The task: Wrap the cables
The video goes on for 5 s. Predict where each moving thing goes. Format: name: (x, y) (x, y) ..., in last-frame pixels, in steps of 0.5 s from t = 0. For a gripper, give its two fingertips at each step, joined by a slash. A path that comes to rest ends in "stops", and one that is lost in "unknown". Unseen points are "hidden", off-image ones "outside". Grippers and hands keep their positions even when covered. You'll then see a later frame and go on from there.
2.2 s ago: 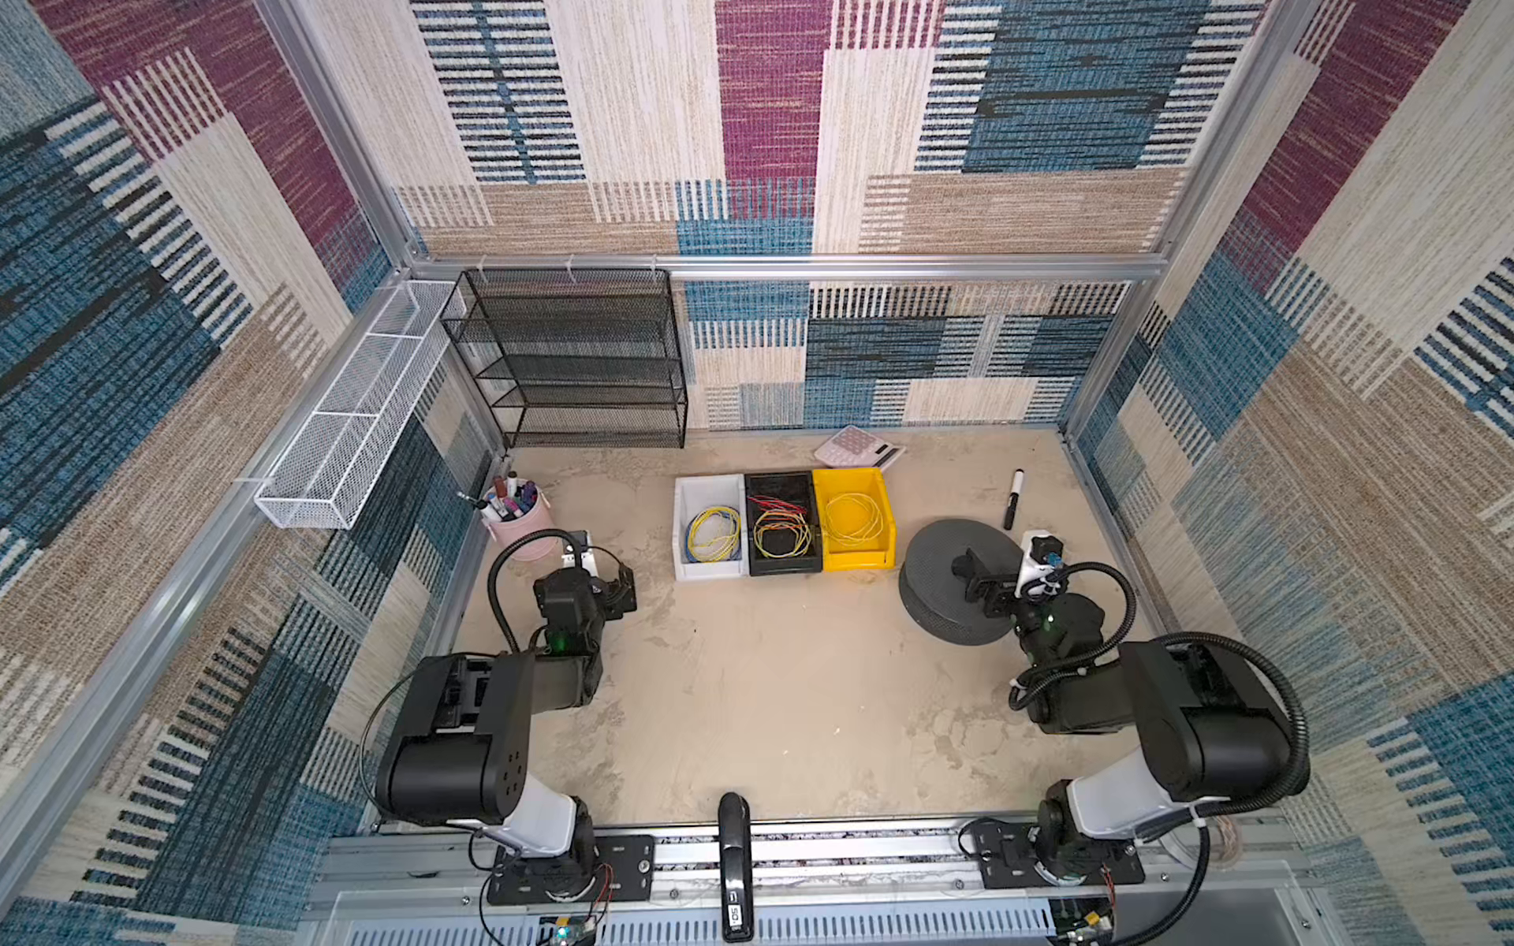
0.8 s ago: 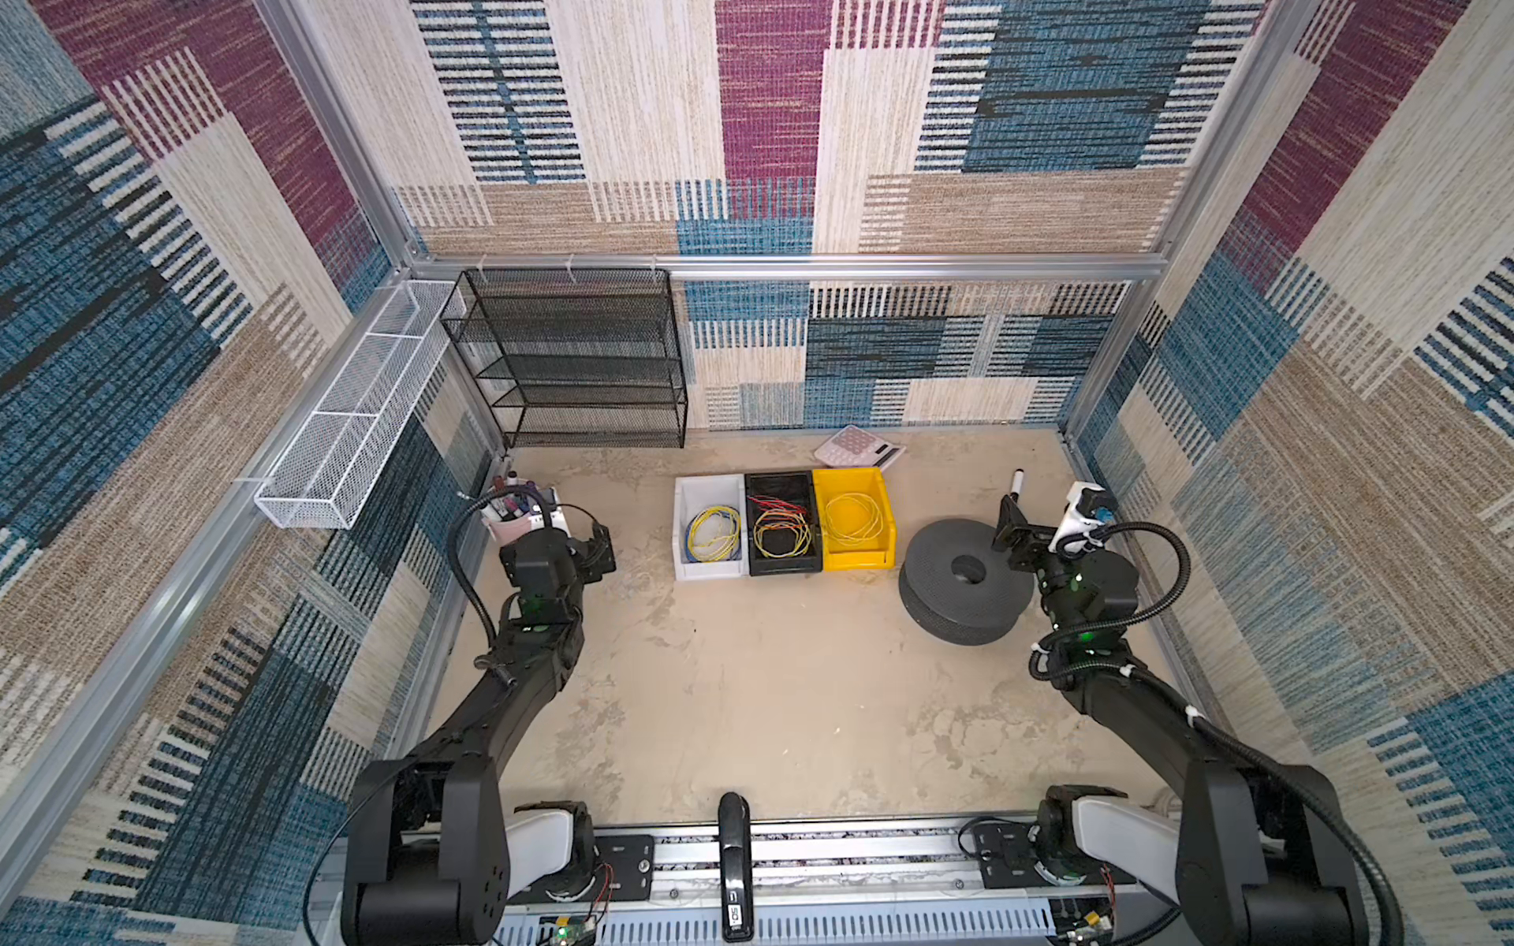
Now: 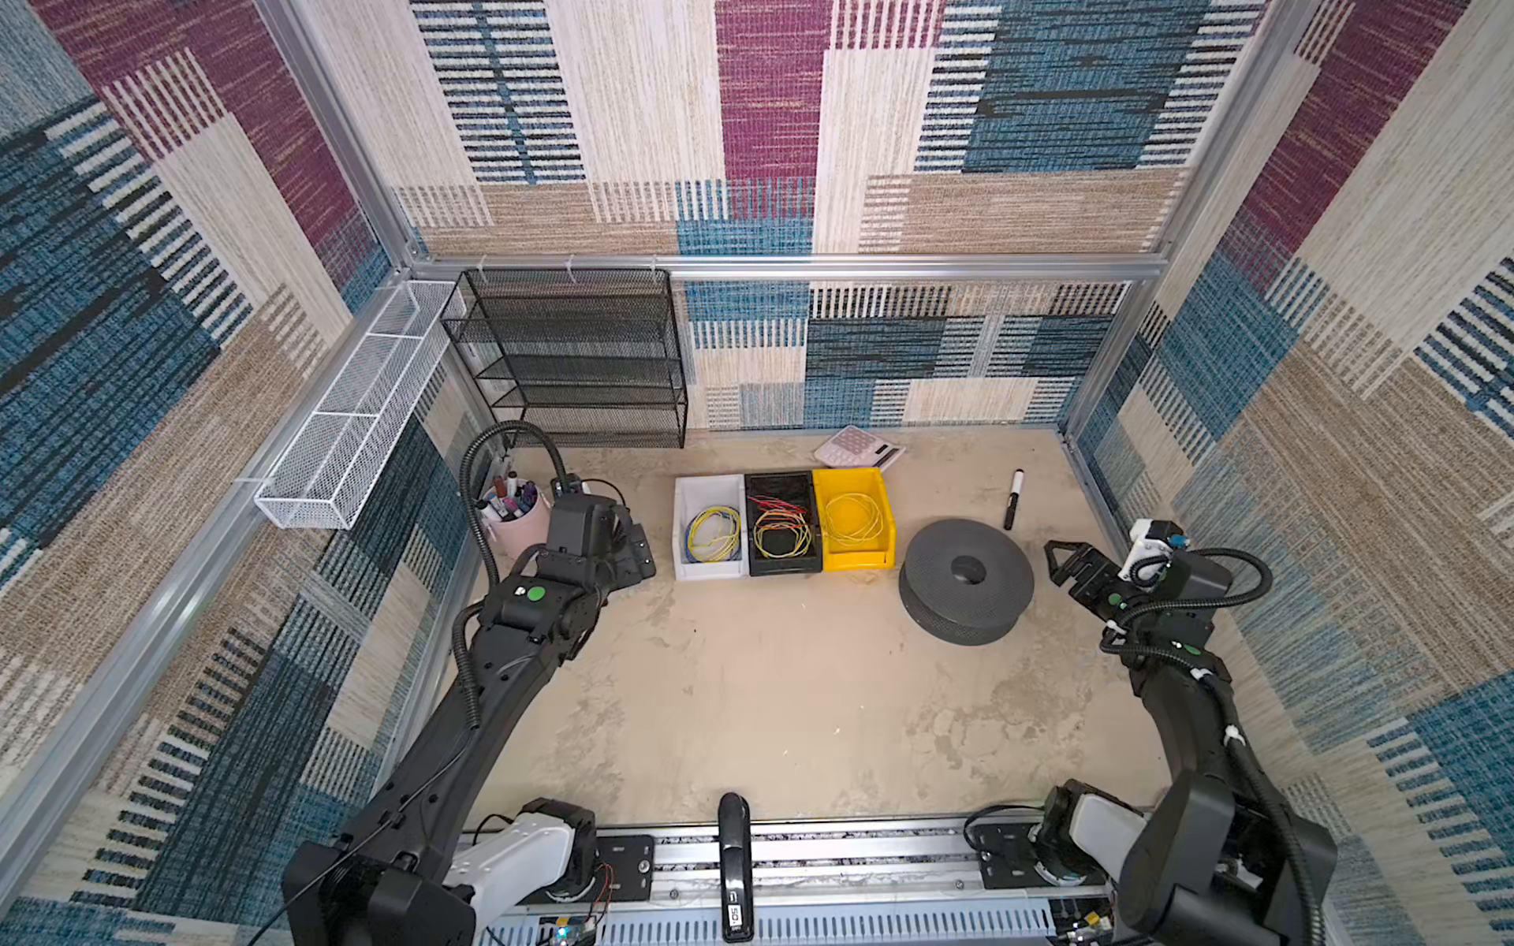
dark grey spool: (965, 579) (965, 579) (964, 579) (966, 575) (980, 554) (945, 553) (859, 594) (818, 620) (816, 633) stops
robot's left gripper: (580, 560)/(639, 542) (591, 551)/(649, 534) (593, 546)/(650, 529) (595, 542)/(649, 524) (602, 543)/(654, 526) (596, 541)/(645, 523) (604, 542)/(650, 522) (605, 547)/(651, 529) (606, 549)/(651, 533) (609, 585)/(657, 569) (648, 608)/(692, 596)
robot's right gripper: (1047, 544)/(1084, 573) (1019, 578)/(1037, 602) (1000, 580)/(1009, 597) (996, 578)/(996, 578) (1024, 540)/(1024, 541) (989, 535)/(989, 536) (886, 577)/(886, 578) (848, 593)/(848, 594) (846, 612)/(847, 613) (854, 591)/(869, 598) (896, 551)/(923, 554)

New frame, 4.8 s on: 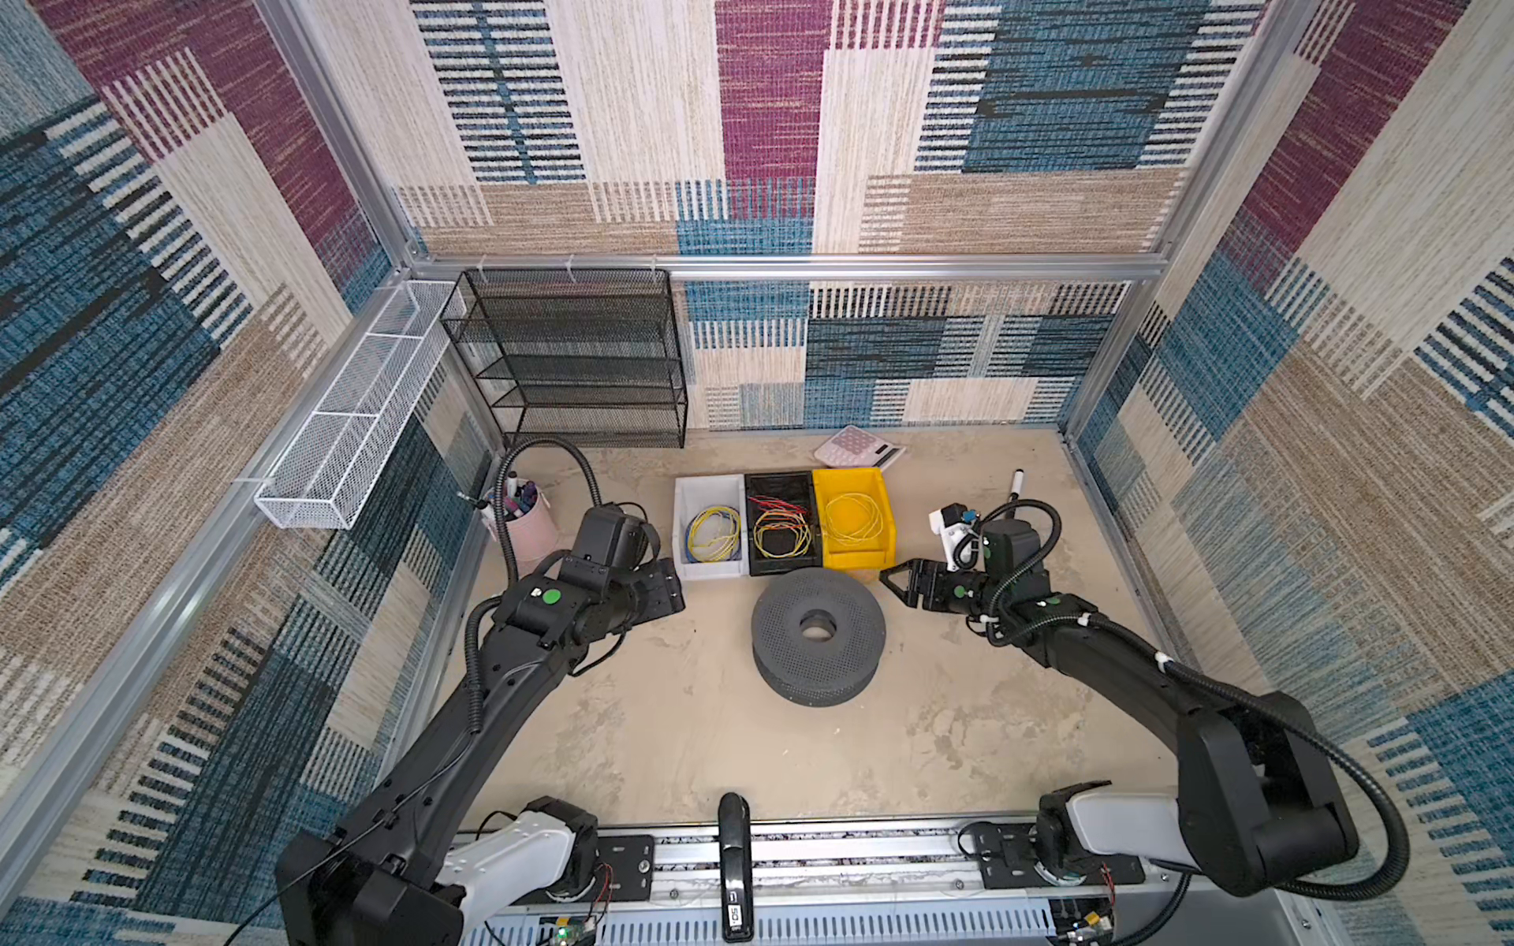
yellow cable: (854, 516) (854, 516) (854, 516) (854, 517) (853, 517) (846, 511) (838, 503) (832, 498) (829, 529) (835, 558) (840, 561)
robot's left gripper: (633, 599)/(679, 585) (659, 628)/(701, 619) (659, 626)/(701, 617) (661, 622)/(705, 615) (661, 617)/(705, 610) (657, 618)/(701, 612) (657, 618)/(701, 611) (672, 605)/(712, 600) (719, 568)/(751, 571) (740, 555)/(770, 552) (785, 556)/(806, 545)
robot's right gripper: (882, 575)/(909, 579) (889, 501)/(908, 502) (828, 483)/(853, 474) (843, 501)/(872, 483) (845, 498)/(867, 482) (854, 494)/(863, 488) (865, 468)/(866, 467) (867, 449)/(869, 448) (829, 529)/(831, 528) (836, 548)/(837, 547) (835, 551)/(836, 550)

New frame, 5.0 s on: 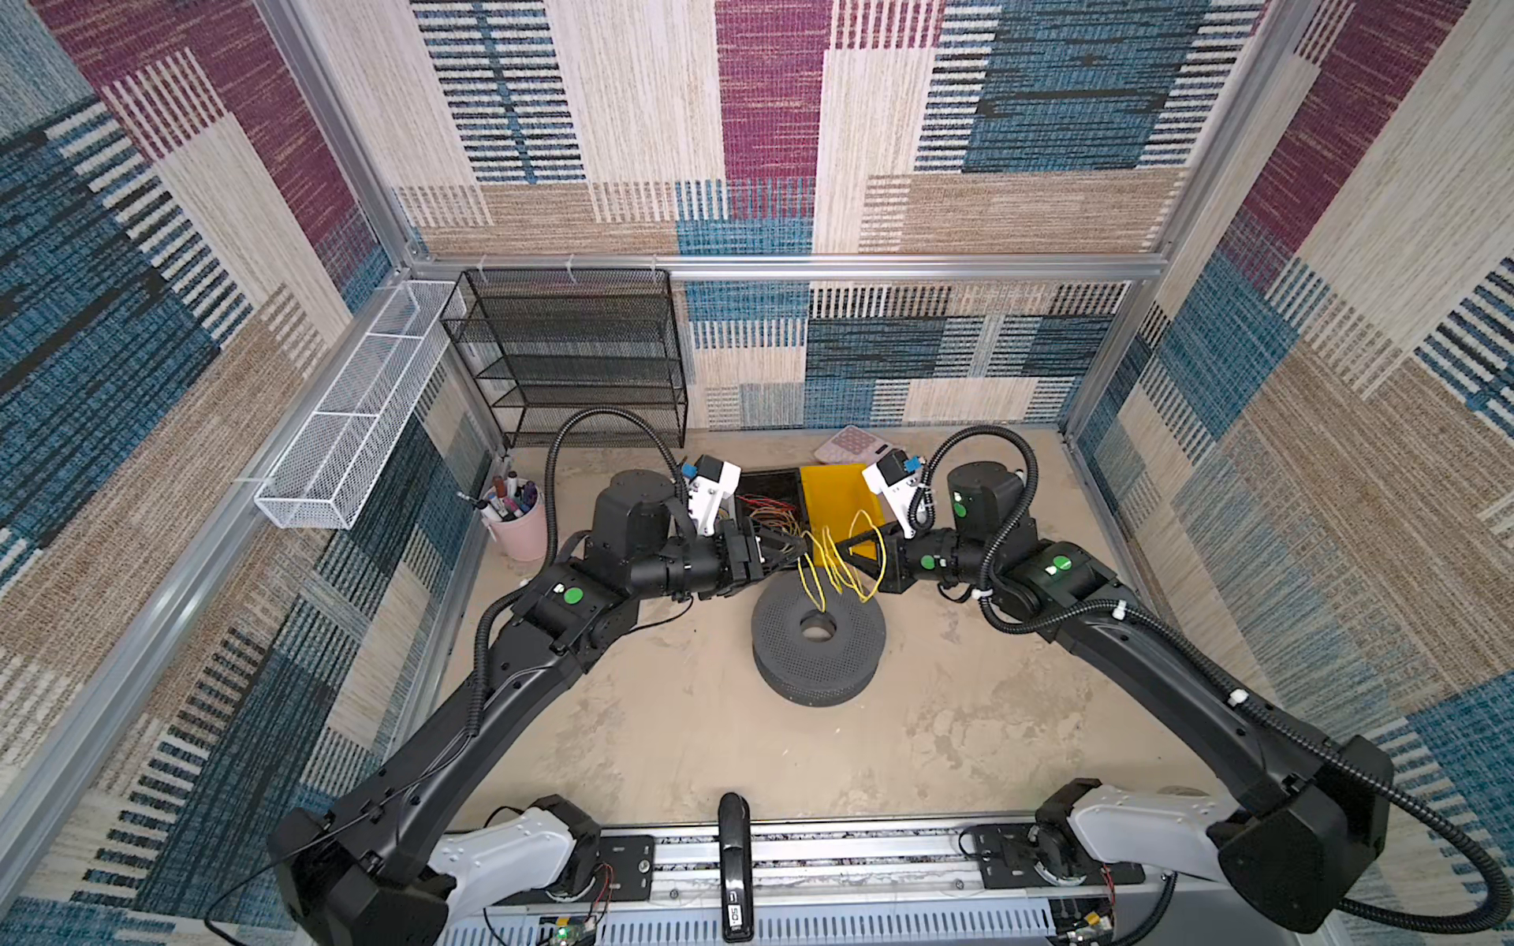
yellow cable: (840, 561) (840, 561) (835, 563) (778, 567) (771, 559) (758, 558) (764, 560) (764, 547) (780, 502) (750, 490) (743, 461)
robot's left gripper: (783, 557)/(804, 546) (802, 540)/(814, 533) (800, 543)/(801, 542) (752, 539)/(753, 539) (735, 532)/(736, 532) (725, 534)/(726, 534) (728, 537)/(729, 537) (724, 534)/(725, 534) (653, 507)/(654, 506) (525, 435)/(527, 434) (481, 345)/(483, 344)
robot's right gripper: (835, 550)/(836, 549) (835, 549)/(836, 548) (842, 549)/(844, 549) (838, 553)/(860, 540) (856, 581)/(871, 565) (821, 606)/(828, 574) (785, 596)/(795, 570) (785, 574)/(785, 573) (908, 512)/(910, 511) (962, 553)/(963, 553) (988, 570)/(990, 570)

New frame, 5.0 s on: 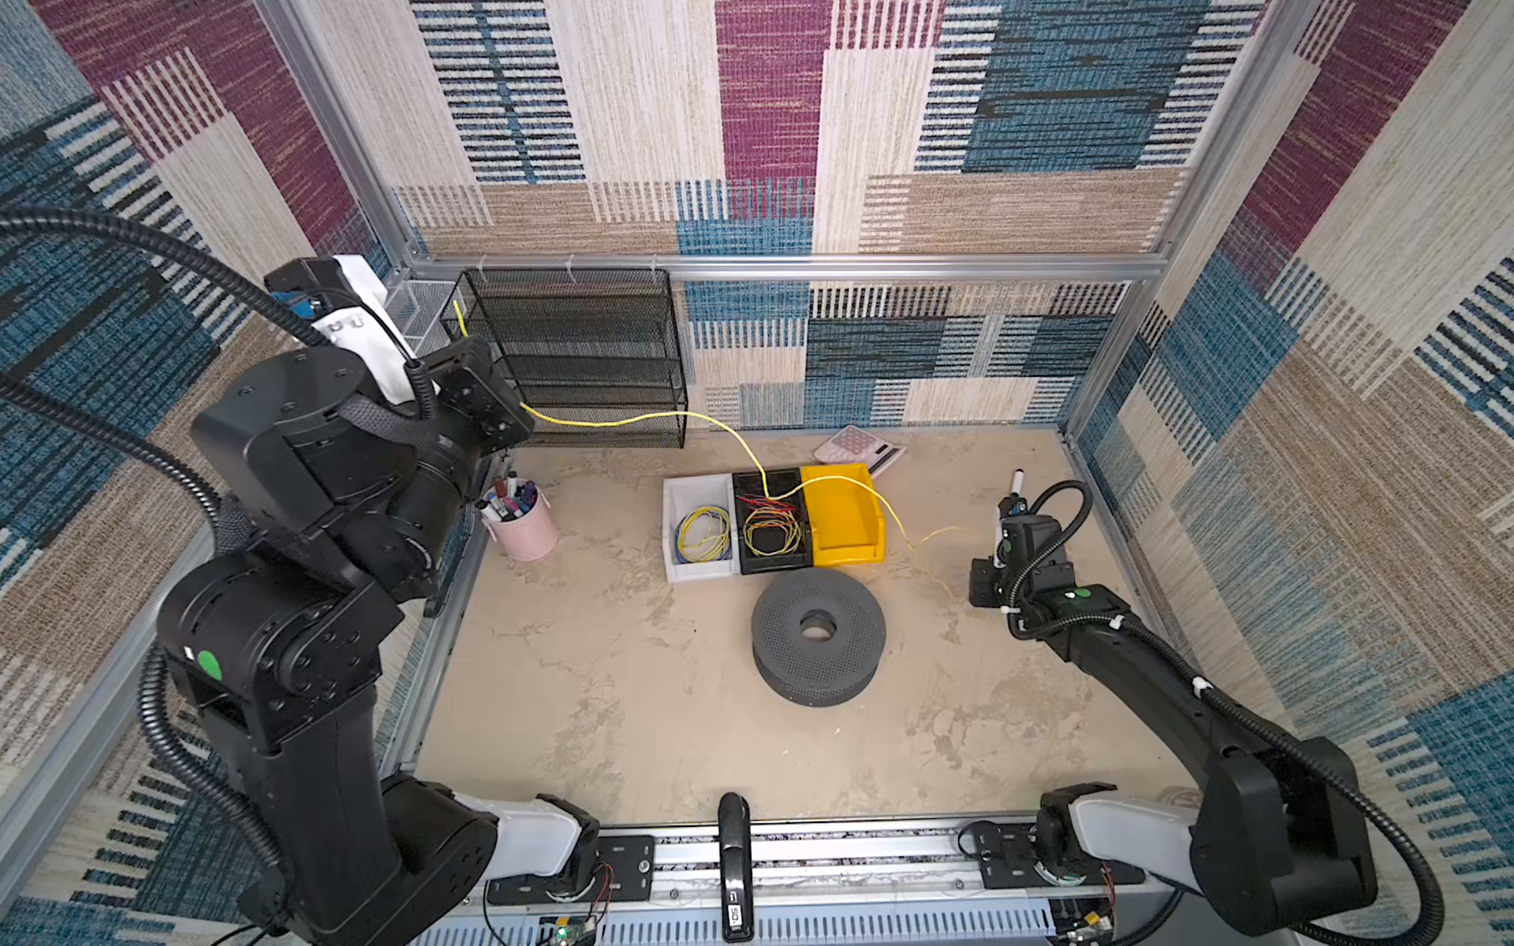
yellow cable: (743, 459) (783, 484) (771, 501) (766, 508) (766, 508) (756, 492) (740, 467) (738, 457) (744, 441) (752, 423) (750, 417)
robot's left gripper: (481, 344)/(483, 343) (617, 413)/(618, 413) (633, 428)/(635, 427) (632, 429)/(633, 428) (635, 432)/(636, 431) (626, 430)/(628, 430) (522, 383)/(524, 383) (538, 368)/(539, 367) (526, 344)/(528, 344) (522, 354)/(523, 353) (540, 337)/(542, 337)
robot's right gripper: (989, 571)/(991, 571) (936, 553)/(958, 552) (909, 548)/(933, 535) (868, 538)/(902, 516) (843, 533)/(875, 508) (858, 514)/(858, 513) (936, 530)/(937, 530) (945, 541)/(946, 540) (917, 562)/(950, 554) (911, 586)/(941, 580) (913, 611)/(939, 615)

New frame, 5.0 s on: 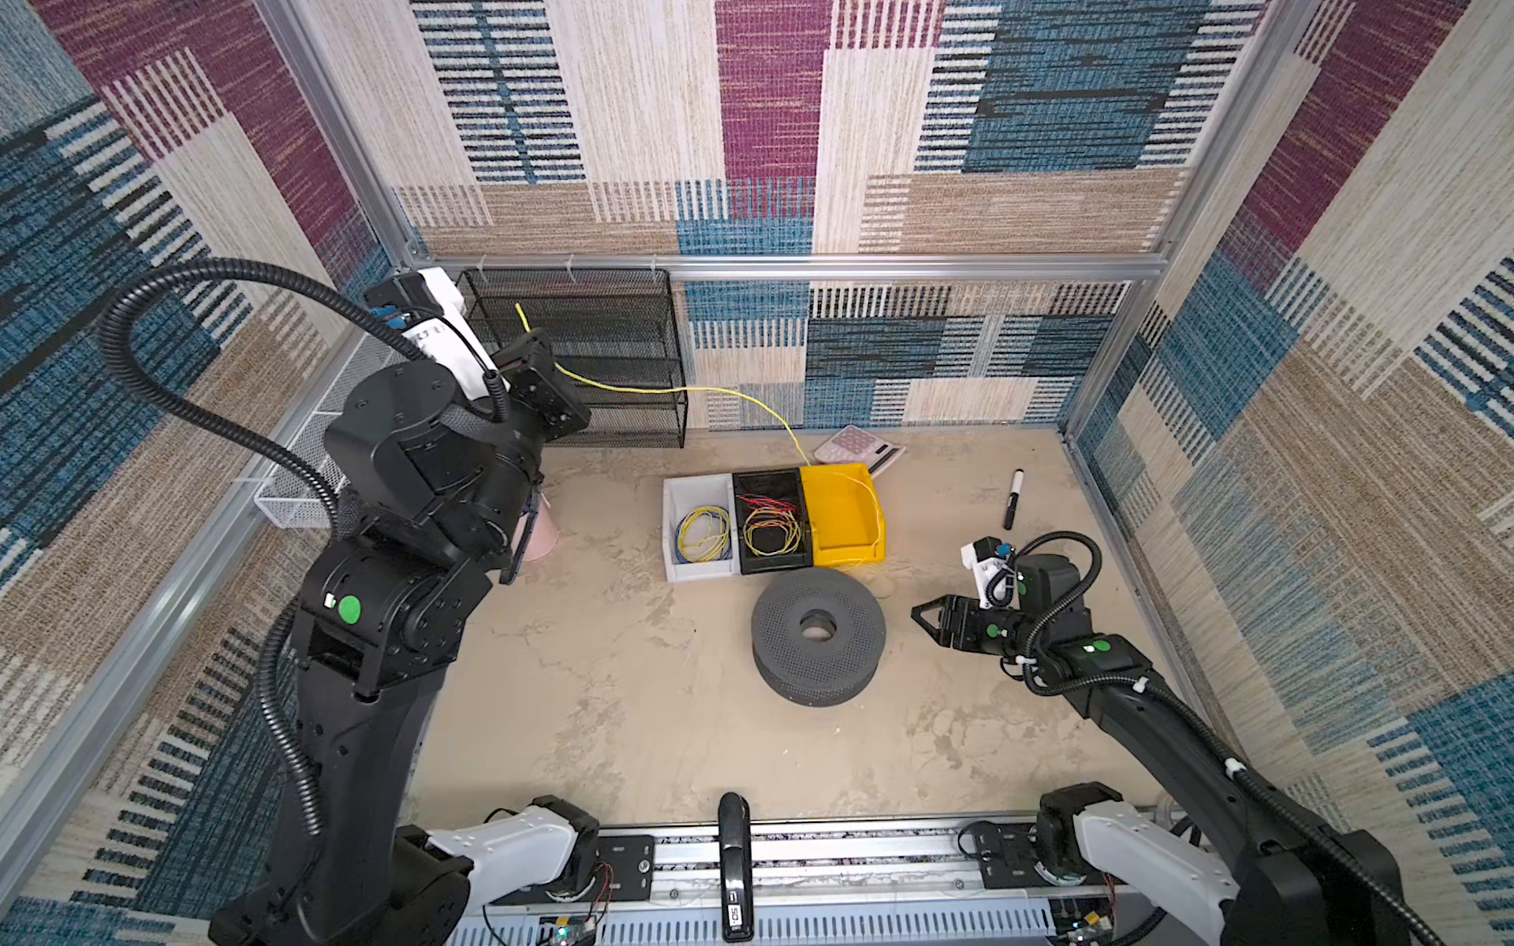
yellow cable: (750, 416) (762, 428) (760, 432) (751, 434) (744, 437) (742, 438) (741, 439) (730, 425) (710, 415) (678, 437) (684, 453)
robot's left gripper: (546, 337)/(547, 336) (564, 351)/(565, 350) (560, 355)/(561, 355) (551, 362)/(553, 362) (536, 373)/(537, 373) (538, 378)/(540, 378) (538, 376)/(539, 376) (541, 384)/(543, 384) (394, 302)/(396, 301) (282, 322)/(284, 321) (329, 324)/(331, 323)
robot's right gripper: (914, 612)/(939, 617) (910, 631)/(934, 647) (907, 624)/(921, 640) (904, 627)/(906, 629) (915, 599)/(917, 602) (902, 604)/(916, 625) (888, 589)/(896, 602) (892, 586)/(892, 587) (982, 543)/(983, 543) (1053, 554)/(1055, 554) (1063, 585)/(1065, 586)

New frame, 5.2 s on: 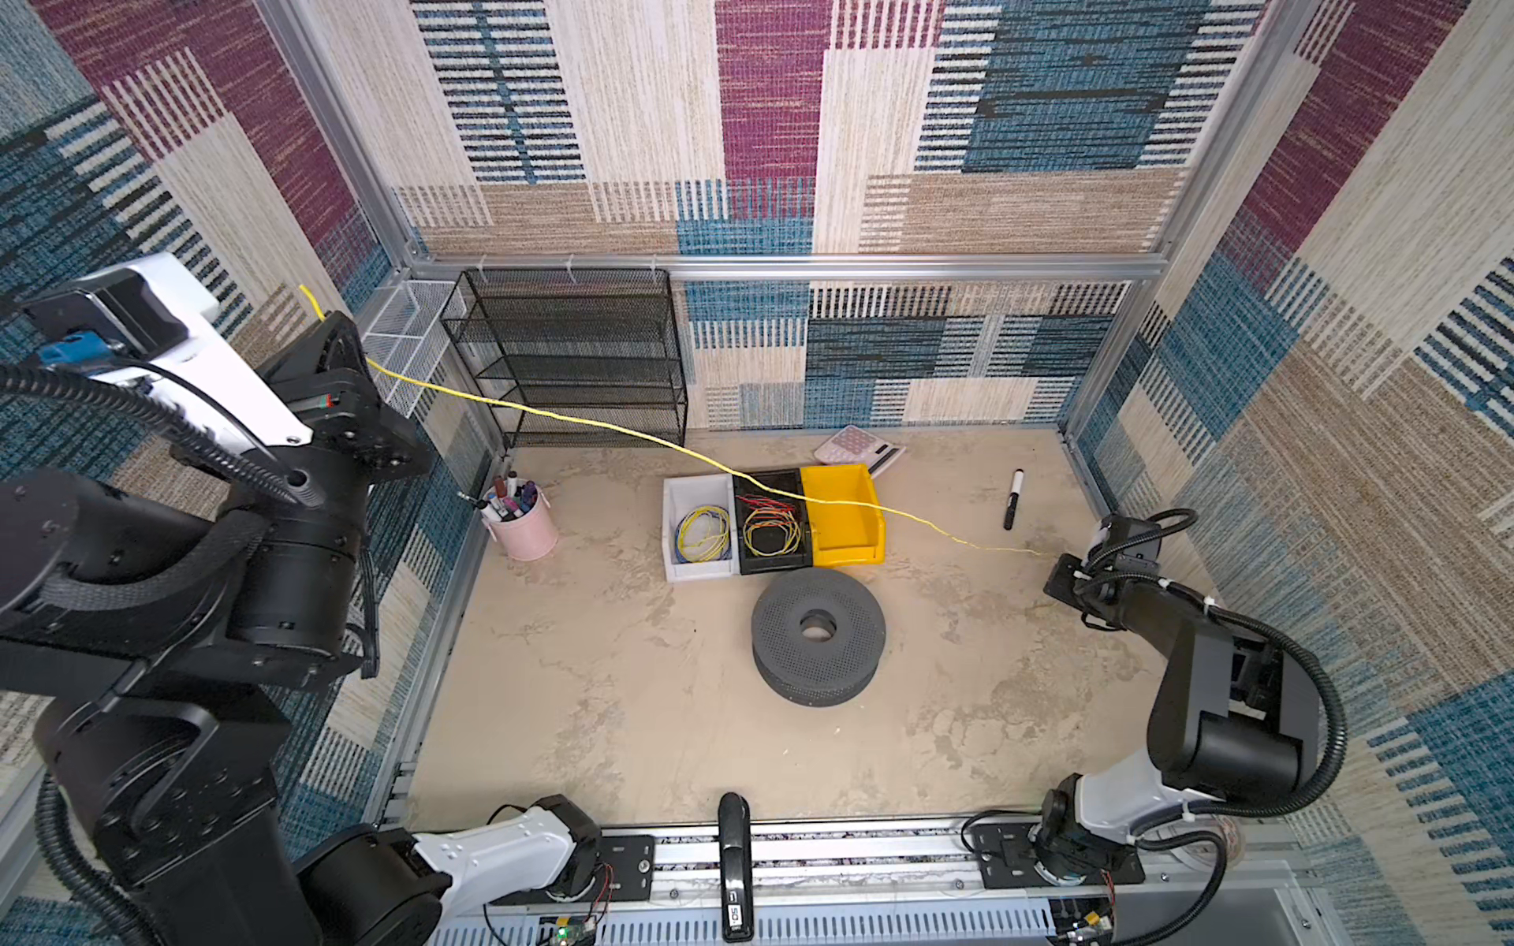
yellow cable: (693, 456) (733, 433) (794, 457) (813, 530) (825, 601) (837, 632) (840, 641) (846, 661) (852, 676) (857, 662) (866, 641)
robot's left gripper: (341, 319)/(343, 318) (443, 314)/(445, 314) (560, 337)/(562, 337) (610, 445)/(612, 444) (607, 536)/(608, 535) (644, 557)/(645, 557) (642, 561)/(644, 561) (642, 560)/(643, 560) (641, 554)/(651, 552) (524, 547)/(574, 533) (667, 633)/(696, 624)
robot's right gripper: (1066, 583)/(1068, 584) (1053, 571)/(1073, 581) (1037, 540)/(1069, 557) (967, 477)/(993, 474) (805, 531)/(820, 503) (698, 622)/(709, 575) (682, 641)/(690, 598) (685, 629)/(688, 616) (691, 629)/(691, 627) (681, 620)/(681, 618) (711, 599)/(711, 598)

